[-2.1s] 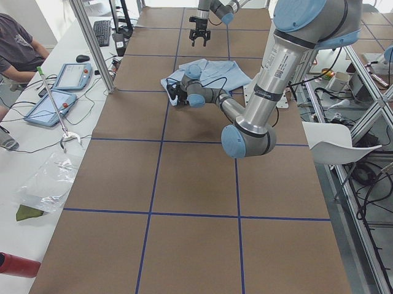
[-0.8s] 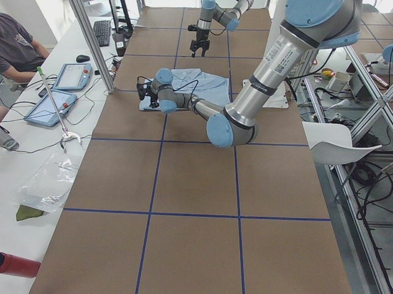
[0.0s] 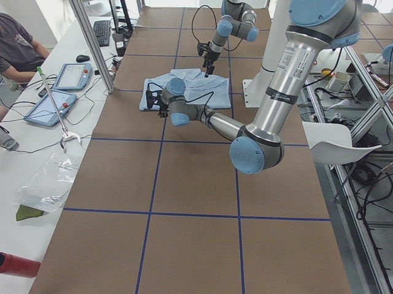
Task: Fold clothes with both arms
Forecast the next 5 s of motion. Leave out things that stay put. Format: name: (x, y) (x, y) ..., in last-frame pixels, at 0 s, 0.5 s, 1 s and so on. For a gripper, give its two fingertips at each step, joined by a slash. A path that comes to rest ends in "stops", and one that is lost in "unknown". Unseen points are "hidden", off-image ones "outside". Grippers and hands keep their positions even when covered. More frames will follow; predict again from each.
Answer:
robot's left gripper: (159, 114)/(158, 104) (164, 121)/(163, 110) (165, 122)/(164, 111) (165, 122)/(164, 111) (166, 122)/(165, 111) (166, 121)/(165, 110) (166, 120)/(165, 110) (166, 120)/(164, 109) (166, 116)/(165, 105) stops
robot's right gripper: (206, 77)/(204, 68) (210, 80)/(204, 70) (216, 84)/(208, 75) (217, 85)/(209, 76) (218, 85)/(210, 76) (219, 85)/(211, 77) (219, 85)/(211, 76) (218, 78)/(211, 69) (221, 70)/(213, 62) (219, 71)/(212, 63) (213, 81)/(206, 72)

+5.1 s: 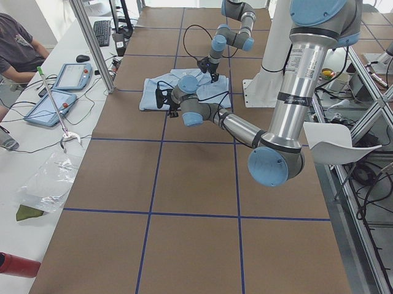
robot's right gripper: (212, 82)/(205, 73) (209, 83)/(202, 73) (203, 77)/(196, 68) (203, 68)/(197, 59) (204, 67)/(201, 58) (214, 72)/(218, 64) (219, 76)/(228, 72) (218, 78)/(225, 76) (217, 79)/(224, 77) (218, 80)/(225, 78) (220, 81)/(221, 81)

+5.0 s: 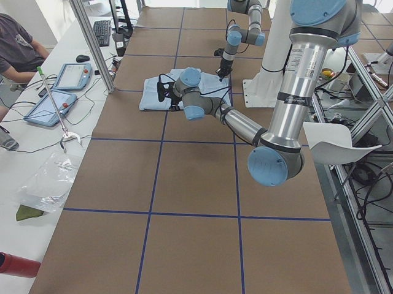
light blue shirt: (187, 91) (187, 91) (187, 91) (187, 91) (187, 91) (187, 91) (187, 91) (185, 91) (183, 90) (181, 90) (178, 90)
robot's left gripper: (170, 108)/(169, 97) (171, 107)/(169, 96) (172, 104)/(170, 93) (181, 101)/(178, 91) (206, 102)/(202, 93) (225, 106)/(220, 98) (228, 108)/(224, 101) (229, 108)/(225, 102) (228, 107)/(226, 103) (224, 94)/(224, 94) (205, 80)/(205, 79)
robot's right gripper: (220, 81)/(221, 80) (220, 81)/(220, 81) (221, 79)/(221, 79) (223, 78)/(223, 78) (223, 78)/(224, 78) (224, 78)/(224, 78) (224, 78)/(224, 78) (224, 78)/(224, 78) (224, 78)/(224, 78) (223, 75)/(223, 75) (211, 64)/(211, 64)

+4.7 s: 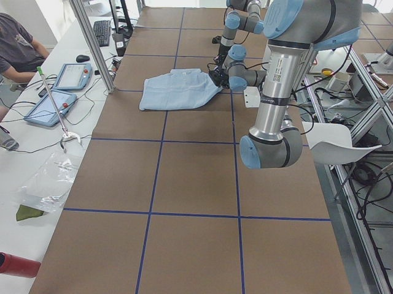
light blue shirt: (180, 90) (176, 90) (172, 90) (169, 90) (166, 90) (164, 90) stops
robot's left gripper: (218, 86)/(218, 86) (196, 79)/(196, 79) (179, 81)/(179, 81) (161, 87)/(161, 87) (150, 92)/(150, 92) (144, 95)/(144, 95) (139, 101)/(139, 101) (136, 105)/(135, 100) (135, 105)/(132, 91) (144, 104)/(142, 89) (152, 114)/(150, 99)
robot's right gripper: (219, 70)/(219, 70) (204, 59)/(205, 59) (187, 55)/(187, 55) (171, 59)/(171, 59) (157, 63)/(158, 63) (151, 68)/(151, 68) (148, 71)/(149, 71) (144, 71)/(149, 69) (138, 66)/(149, 62) (147, 71)/(158, 68) (153, 80)/(163, 76)

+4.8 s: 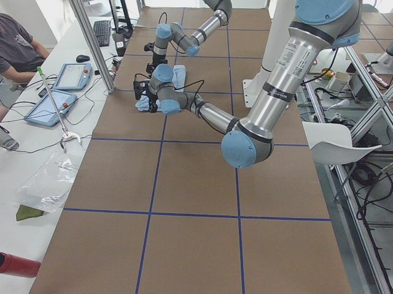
robot's left gripper: (150, 110)/(147, 95) (154, 117)/(151, 101) stops
robot's right gripper: (151, 77)/(161, 73) (161, 83)/(170, 79) (170, 85)/(179, 81) (169, 85)/(177, 82) (167, 87)/(175, 83) (170, 88)/(175, 85) (171, 85)/(171, 85) (161, 78)/(161, 77) (150, 74)/(150, 74) (149, 76)/(149, 76) (146, 78)/(149, 74)

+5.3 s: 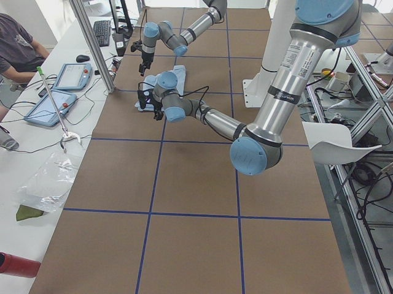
robot's left gripper: (155, 118)/(152, 103) (156, 120)/(155, 105) (154, 139)/(160, 124) (147, 167)/(158, 153) (146, 182)/(158, 166) (152, 182)/(163, 165) (159, 183)/(170, 166) (159, 180)/(170, 163) (160, 180)/(171, 163) (160, 180)/(170, 163) (158, 174)/(170, 158)
robot's right gripper: (143, 75)/(148, 69) (152, 63)/(158, 56) (166, 43)/(170, 37) (185, 19)/(186, 14) (194, 13)/(195, 7) (195, 13)/(195, 7) (193, 13)/(193, 8) (192, 15)/(193, 9) (193, 10)/(194, 4) stops

